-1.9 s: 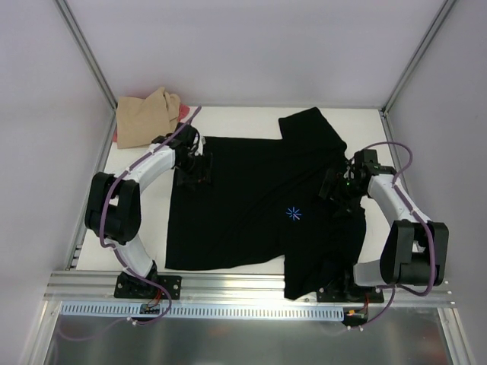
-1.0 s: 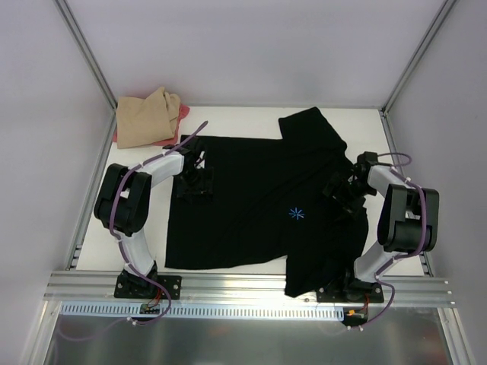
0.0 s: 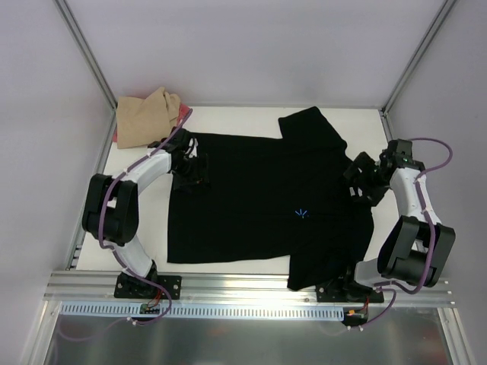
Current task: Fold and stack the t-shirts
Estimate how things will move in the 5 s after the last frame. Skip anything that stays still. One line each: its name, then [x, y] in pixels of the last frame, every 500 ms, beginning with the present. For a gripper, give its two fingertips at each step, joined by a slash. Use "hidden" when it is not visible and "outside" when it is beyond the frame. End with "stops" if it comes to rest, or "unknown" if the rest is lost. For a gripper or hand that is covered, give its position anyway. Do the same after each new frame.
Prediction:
black t-shirt with blue star: [272, 199] [272, 199] [271, 198] [271, 188] [271, 186] [271, 186] [271, 186] [272, 190] stops
robot's left gripper: [193, 190]/[211, 187] [199, 173]/[218, 168] [201, 179]/[220, 174] [201, 166]/[219, 161] [198, 164]/[216, 158] [203, 186]/[222, 181] [204, 205]/[222, 200] [202, 217]/[220, 212] [193, 179]/[215, 176] [200, 183]/[220, 183] [198, 187]/[219, 186]
robot's right gripper: [337, 181]/[355, 200] [322, 174]/[340, 190] [318, 171]/[333, 187] [319, 152]/[333, 169] [321, 155]/[336, 172] [315, 183]/[332, 198] [312, 204]/[330, 219] [314, 215]/[333, 231] [329, 147]/[350, 161] [316, 136]/[333, 150] [319, 156]/[336, 171]

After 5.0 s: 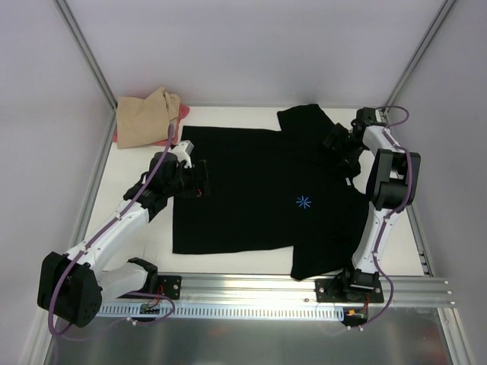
robot's left gripper: [199, 186]/[220, 185] [202, 190]/[222, 189] [207, 183]/[227, 182] [205, 173]/[225, 174] [204, 175]/[225, 176] [204, 176]/[225, 177] [203, 170]/[224, 171] [190, 159]/[209, 155] [193, 156]/[212, 153] [193, 164]/[211, 158] [191, 174]/[209, 167]
robot's right gripper: [319, 153]/[336, 167] [320, 162]/[337, 176] [330, 150]/[347, 165] [328, 150]/[345, 165] [328, 141]/[343, 156] [331, 134]/[347, 149] [335, 122]/[354, 137] [316, 155]/[333, 169] [316, 149]/[332, 163] [315, 153]/[331, 167] [316, 162]/[332, 177]

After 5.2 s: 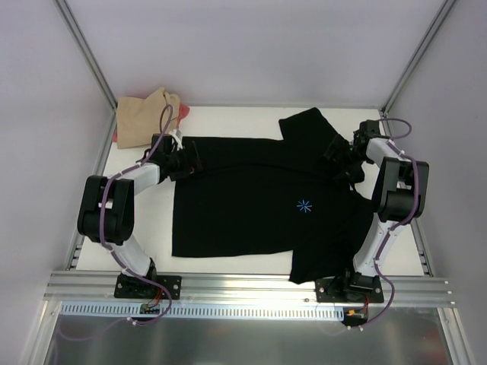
robot's left gripper: [189, 173]/[207, 166] [187, 149]/[206, 144] [188, 162]/[207, 158] [186, 162]/[205, 159] [185, 165]/[204, 163] [187, 168]/[206, 165] [188, 168]/[207, 166] [191, 171]/[209, 168] [192, 173]/[210, 170] [192, 176]/[210, 174] [192, 177]/[210, 175]
robot's right gripper: [318, 162]/[334, 177] [324, 107]/[338, 122] [321, 121]/[330, 138] [322, 137]/[333, 154] [333, 117]/[344, 134] [332, 122]/[342, 139] [332, 115]/[338, 131] [329, 123]/[331, 129] [322, 134]/[322, 134] [330, 137]/[330, 137] [345, 121]/[345, 121]

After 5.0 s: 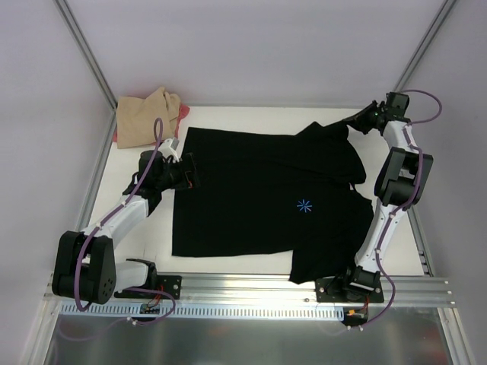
robot's left gripper: [192, 177]/[210, 175] [191, 178]/[210, 175] [191, 178]/[209, 176] [191, 179]/[209, 177] [191, 180]/[209, 177] [187, 177]/[206, 173] [186, 104]/[208, 103] [184, 126]/[203, 123] [188, 129]/[204, 123] [197, 132]/[200, 130] [198, 133]/[198, 132]
robot's right gripper: [345, 121]/[345, 121] [339, 137]/[339, 137] [345, 114]/[345, 114] [340, 111]/[340, 111] [341, 101]/[341, 101] [338, 115]/[338, 115] [336, 118]/[336, 118] stops

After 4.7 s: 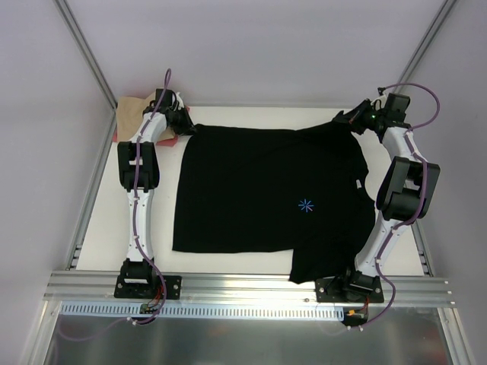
black t-shirt with blue star: [274, 195] [274, 195] [273, 198] [273, 203] [273, 207] stops
robot's left gripper: [198, 133]/[199, 133] [196, 132]/[196, 132] [192, 127]/[192, 127] [189, 136]/[190, 136] [185, 145]/[185, 145] [174, 163]/[195, 155] [174, 151]/[194, 143] [183, 160]/[198, 151] [182, 161]/[195, 155] [180, 164]/[193, 158] [186, 161]/[187, 161]
robot's right gripper: [335, 120]/[335, 120] [335, 121]/[335, 121] [333, 138]/[333, 138] [341, 167]/[341, 167] [344, 176]/[344, 176] [343, 177]/[347, 182] [343, 167]/[357, 184] stops

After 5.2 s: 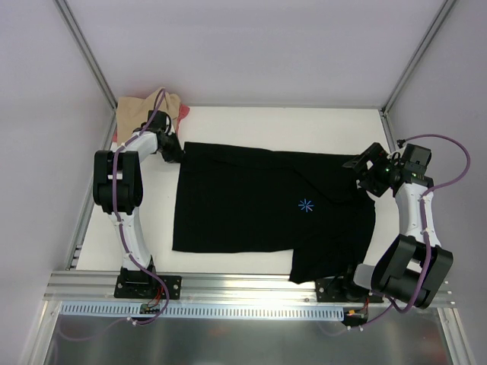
robot's left gripper: [186, 161]/[187, 160] [183, 157]/[186, 156] [183, 157]/[185, 157] [184, 155]/[185, 154] [185, 123]/[185, 123] [188, 138]/[188, 138] [184, 151]/[185, 150] [177, 159]/[178, 159] [169, 175]/[187, 167] [181, 173]/[202, 166] [207, 192]/[225, 192]
robot's right gripper: [345, 165]/[360, 182] [344, 166]/[359, 183] [344, 165]/[359, 182] [344, 165]/[359, 182] [343, 165]/[358, 182] [343, 165]/[357, 182] [343, 165]/[357, 182] [342, 165]/[356, 182] [342, 165]/[356, 182] [337, 158]/[348, 176] [316, 142]/[326, 158]

